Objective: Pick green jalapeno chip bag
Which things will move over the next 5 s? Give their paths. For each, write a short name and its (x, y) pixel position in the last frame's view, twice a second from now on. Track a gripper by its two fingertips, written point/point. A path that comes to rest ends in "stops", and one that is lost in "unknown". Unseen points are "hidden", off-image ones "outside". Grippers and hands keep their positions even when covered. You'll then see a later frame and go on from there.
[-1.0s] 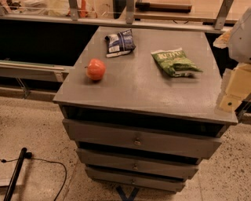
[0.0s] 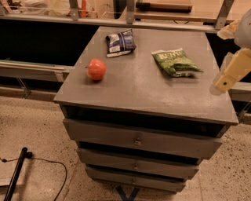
robot gripper with cream fingers: (215, 92)/(218, 35) (213, 87)/(223, 39) (210, 86)/(228, 47) (205, 85)/(229, 53) (198, 85)/(222, 55) (191, 85)/(214, 57) (184, 83)/(207, 56) (179, 81)/(203, 55) (179, 79)/(204, 55) (179, 80)/(199, 60) (179, 79)/(191, 67)

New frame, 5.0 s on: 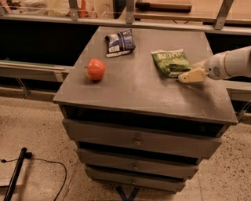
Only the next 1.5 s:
green jalapeno chip bag: (173, 64) (172, 64) (170, 60) (167, 57)
robot gripper with cream fingers: (179, 79)/(191, 67) (181, 77)/(188, 69) (181, 71)/(186, 65) (181, 66)/(186, 59)

